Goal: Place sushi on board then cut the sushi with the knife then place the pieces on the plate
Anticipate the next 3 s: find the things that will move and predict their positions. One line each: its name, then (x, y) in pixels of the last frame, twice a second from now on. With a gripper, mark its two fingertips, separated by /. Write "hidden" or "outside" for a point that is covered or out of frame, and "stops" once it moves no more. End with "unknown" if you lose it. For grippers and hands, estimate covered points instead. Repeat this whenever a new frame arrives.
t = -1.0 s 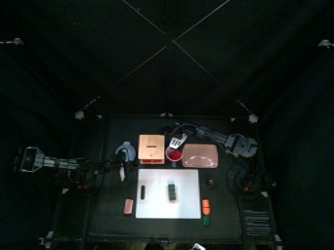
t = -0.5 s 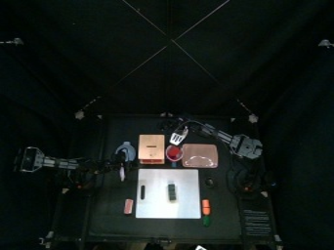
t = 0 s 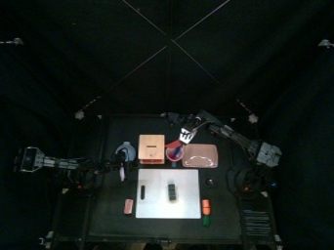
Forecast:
red plastic knife: (177, 142) (177, 154) (179, 168) (178, 178) (177, 179) stops
left gripper: (139, 168)/(139, 165) (140, 167)/(140, 164) (144, 170)/(144, 167) (150, 182)/(148, 169) (158, 186)/(157, 173) (163, 188)/(161, 175) (164, 188)/(163, 175)
right gripper: (181, 142)/(179, 140) (185, 155)/(184, 152) (188, 169)/(188, 166) (187, 178)/(187, 176) (185, 180)/(185, 177) stops

